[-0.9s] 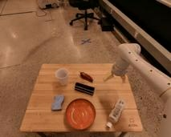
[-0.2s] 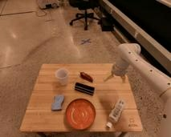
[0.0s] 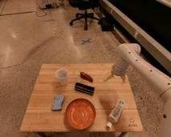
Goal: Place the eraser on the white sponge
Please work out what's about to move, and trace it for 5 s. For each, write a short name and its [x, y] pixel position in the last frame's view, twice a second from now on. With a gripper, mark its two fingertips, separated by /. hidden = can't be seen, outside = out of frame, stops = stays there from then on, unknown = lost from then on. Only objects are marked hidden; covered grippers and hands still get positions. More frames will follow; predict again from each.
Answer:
robot's right gripper: [120, 82]/[103, 81] [120, 82]/[103, 81] [120, 82]/[103, 81] [120, 82]/[103, 81] [119, 82]/[103, 81] [105, 77]/[90, 80] [98, 78]/[84, 83] [92, 84]/[79, 90] [88, 85]/[77, 91] [84, 88]/[80, 90] [81, 87]/[81, 87]

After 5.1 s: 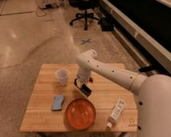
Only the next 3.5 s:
black eraser with white stripes: [83, 88] [77, 90] [71, 93] [68, 93] [63, 94] [60, 95] [58, 97] [56, 100]
robot's right gripper: [80, 86]/[79, 87] [75, 89]/[75, 90] [69, 93]/[69, 93] [69, 93]/[69, 93] [62, 93]/[61, 94] [56, 94]/[55, 95] [56, 95]/[53, 100] [57, 94]/[51, 105]

